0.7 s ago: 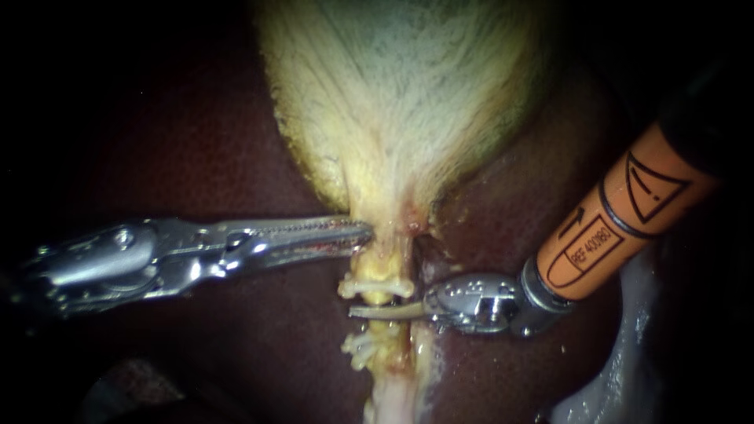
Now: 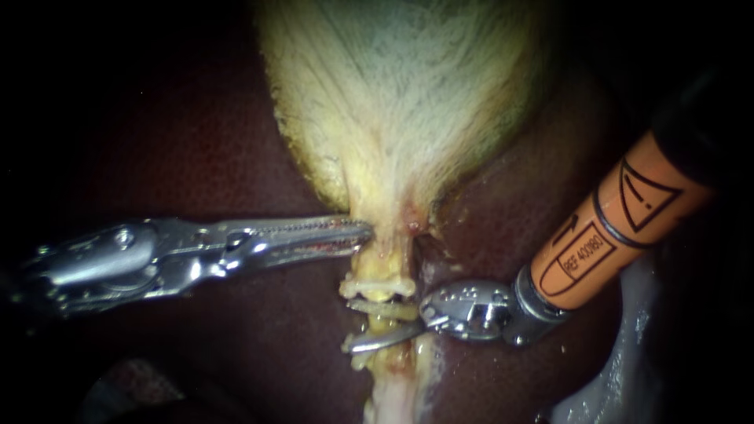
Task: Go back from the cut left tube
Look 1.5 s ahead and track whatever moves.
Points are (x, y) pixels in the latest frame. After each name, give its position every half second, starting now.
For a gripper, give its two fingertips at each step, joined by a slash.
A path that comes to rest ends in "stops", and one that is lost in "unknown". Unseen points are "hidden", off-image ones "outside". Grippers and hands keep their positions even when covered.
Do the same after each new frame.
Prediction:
right scissors gripper: (349, 304)/(348, 350) (379, 313)/(388, 370) (478, 253)/(496, 311) (495, 236)/(512, 296)

